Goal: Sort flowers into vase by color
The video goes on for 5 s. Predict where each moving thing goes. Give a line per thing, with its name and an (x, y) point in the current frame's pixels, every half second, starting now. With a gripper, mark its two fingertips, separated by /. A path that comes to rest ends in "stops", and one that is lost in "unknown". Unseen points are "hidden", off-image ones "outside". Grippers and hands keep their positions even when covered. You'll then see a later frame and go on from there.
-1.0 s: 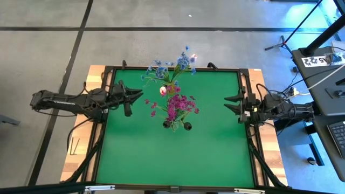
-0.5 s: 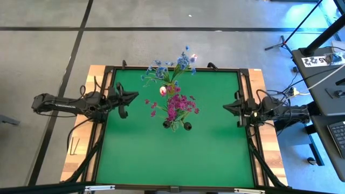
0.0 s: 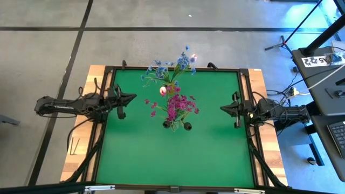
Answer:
robot's left gripper: (137, 96)/(137, 96) (134, 97)/(134, 97) (135, 101)/(135, 101) (136, 103)/(136, 103) (136, 106)/(136, 106) (137, 108)/(137, 108) stops
robot's right gripper: (220, 109)/(220, 109) (218, 111)/(218, 111) (219, 114)/(219, 114) (219, 116)/(219, 116) (219, 117)/(219, 117) (218, 118)/(218, 118) (217, 115)/(217, 115) stops

